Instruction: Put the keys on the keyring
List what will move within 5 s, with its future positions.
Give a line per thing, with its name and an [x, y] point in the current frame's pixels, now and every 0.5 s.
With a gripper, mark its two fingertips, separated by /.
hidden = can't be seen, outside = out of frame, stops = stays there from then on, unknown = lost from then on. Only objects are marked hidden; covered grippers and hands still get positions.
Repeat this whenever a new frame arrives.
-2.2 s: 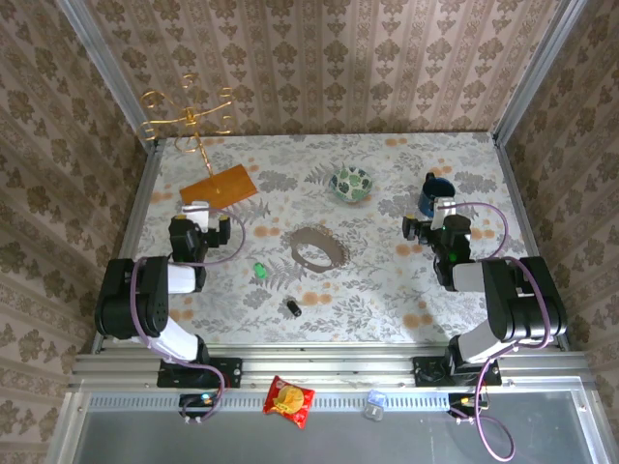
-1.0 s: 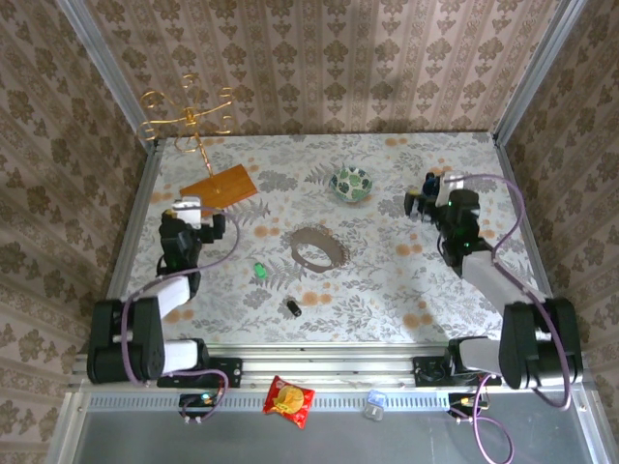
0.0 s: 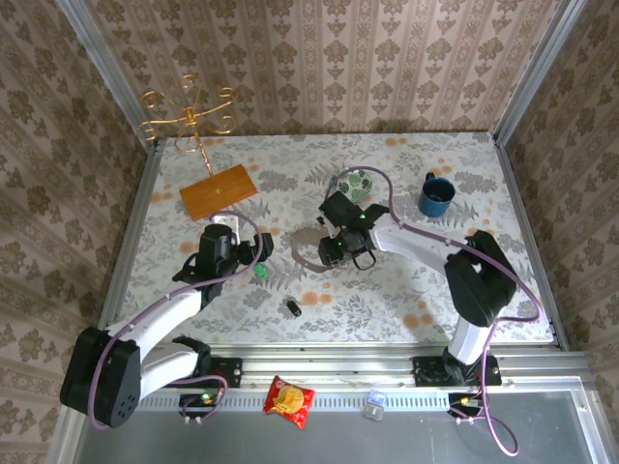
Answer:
metal keyring plate with small rings: [318, 248] [318, 248] [318, 248] [319, 251] [317, 253] [318, 253] [324, 251] [341, 248] [335, 270] [330, 269] [325, 266]
robot's left gripper: [237, 239]/[267, 237] [234, 239]/[264, 235] [234, 239]/[264, 235] [234, 239]/[263, 235] [233, 240]/[263, 236] [233, 240]/[263, 236] [234, 240]/[263, 238] [278, 204]/[292, 219] [306, 219]/[310, 233] [318, 239]/[319, 253] [318, 249]/[319, 259]
robot's right gripper: [327, 259]/[337, 255] [330, 261]/[339, 255] [333, 264]/[339, 260] [334, 268]/[338, 265] [328, 276]/[333, 272] [332, 275]/[336, 272] [335, 271]/[335, 271] [333, 246]/[334, 246] [334, 252]/[334, 251] [327, 248]/[327, 248] [326, 250]/[327, 249]

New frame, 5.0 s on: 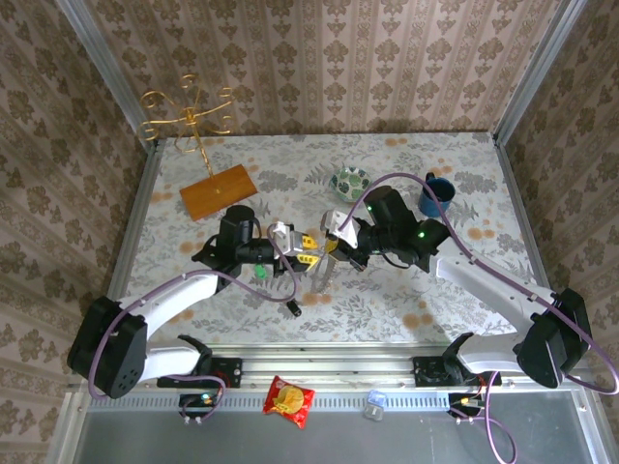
metal keyring plate with small rings: [325, 266] [320, 269] [318, 268] [324, 253] [326, 242] [317, 245] [311, 251] [311, 253] [311, 254] [311, 257] [314, 261]
robot's left gripper: [318, 248]/[319, 259] [319, 250]/[320, 260] [319, 253]/[320, 258] [321, 246]/[321, 246] [315, 224]/[315, 224] [309, 229]/[310, 229] [307, 243]/[307, 243] [308, 245]/[309, 245] [309, 247]/[310, 246] [310, 248]/[310, 248] [283, 224]/[299, 211]
robot's right gripper: [326, 250]/[327, 249] [324, 254]/[324, 253] [321, 257]/[321, 256] [335, 254]/[339, 239] [319, 271]/[321, 264] [313, 247]/[315, 242] [311, 251]/[314, 246] [311, 248]/[314, 242] [309, 249]/[312, 244] [309, 248]/[311, 245] [316, 248]/[316, 248]

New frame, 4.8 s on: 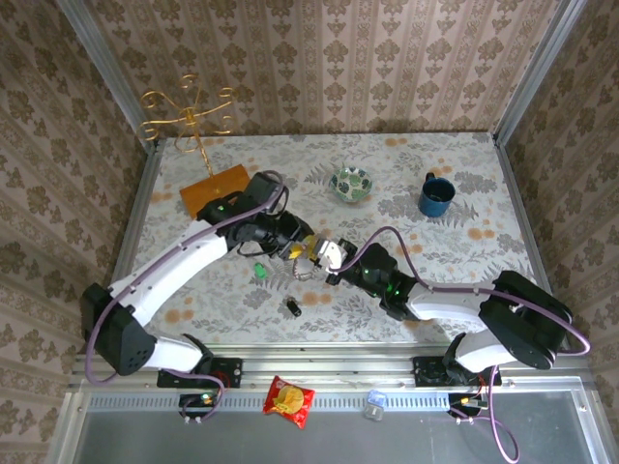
metal keyring plate with small rings: [310, 258] [315, 263] [316, 265] [318, 266] [319, 265] [321, 266] [324, 267] [321, 268] [318, 263] [295, 237] [270, 227]
robot's left gripper: [302, 249]/[310, 240] [275, 208]/[291, 216] [308, 235]/[311, 250] [316, 247]/[316, 257] [317, 254]/[317, 255] [319, 257]/[319, 257] [320, 257]/[320, 258] [322, 256]/[323, 260] [320, 252]/[320, 253] [292, 221]/[292, 222] [274, 213]/[275, 214]
robot's right gripper: [309, 248]/[310, 248] [320, 250]/[320, 249] [321, 255]/[321, 254] [320, 257]/[320, 257] [320, 256]/[320, 255] [325, 263]/[326, 255] [324, 259]/[324, 258] [324, 261]/[324, 261] [330, 261]/[334, 248] [320, 306]/[326, 294] [287, 300]/[293, 290]

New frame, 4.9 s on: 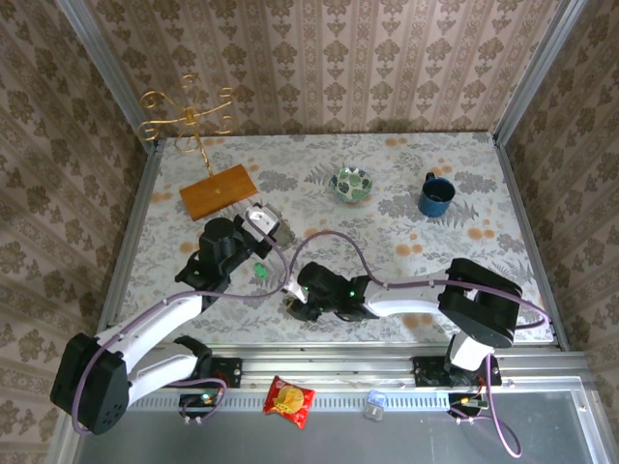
metal keyring plate with small rings: [273, 228] [261, 221] [254, 219] [261, 224] [276, 234] [291, 244] [304, 257] [314, 268] stops
key with black tag: [293, 306] [293, 306] [293, 306] [302, 299] [317, 287] [332, 275] [334, 267] [327, 263] stops
robot's left gripper: [277, 215]/[277, 215] [258, 210]/[258, 211] [247, 209]/[247, 209] [247, 209]/[247, 209] [252, 210]/[252, 210] [283, 220]/[284, 221] [311, 253]/[311, 254] [315, 259]/[315, 259] stops
robot's right gripper: [291, 307]/[297, 296] [291, 299]/[300, 294] [285, 298]/[292, 295] [287, 300]/[293, 298] [301, 302]/[302, 302] [336, 275]/[336, 274] [337, 261]/[337, 261] [327, 259]/[327, 258] stops

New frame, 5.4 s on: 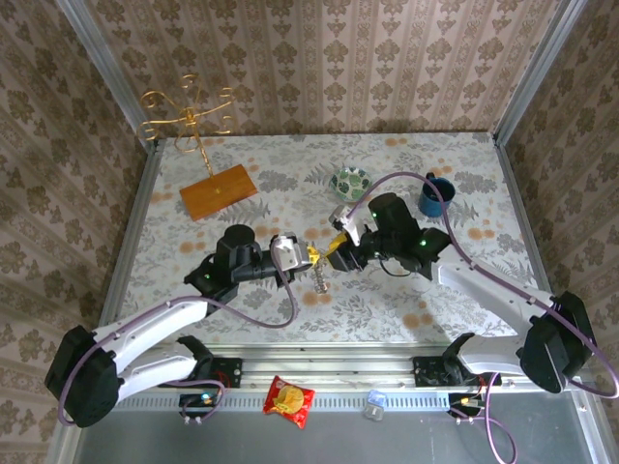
robot's right gripper: [325, 257]/[330, 248] [329, 262]/[332, 248] [325, 259]/[326, 252] [324, 257]/[324, 257] [324, 258]/[324, 257] [321, 259]/[321, 258] [325, 263]/[328, 251] [318, 264]/[319, 256] [320, 266]/[320, 265] [318, 265]/[318, 264] [322, 271]/[323, 256]

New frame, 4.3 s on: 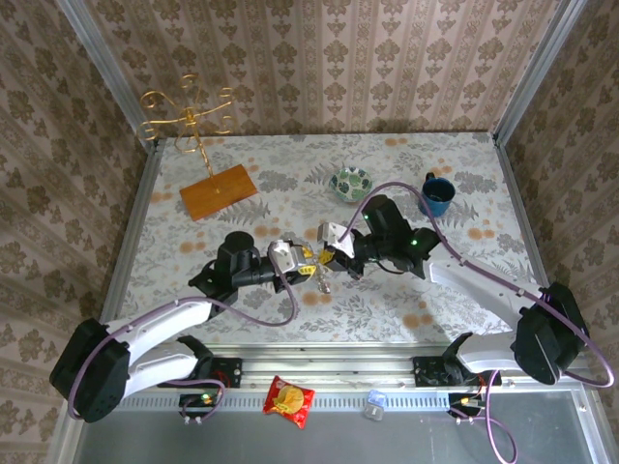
robot's right gripper: [320, 262]/[320, 261] [317, 265]/[317, 264] [326, 271]/[328, 258] [322, 264]/[322, 262] [323, 262]/[324, 262] [325, 268]/[327, 256] [322, 263]/[323, 255] [322, 264]/[322, 263] [322, 265]/[322, 264] [328, 266]/[330, 257] [327, 262]/[330, 252]

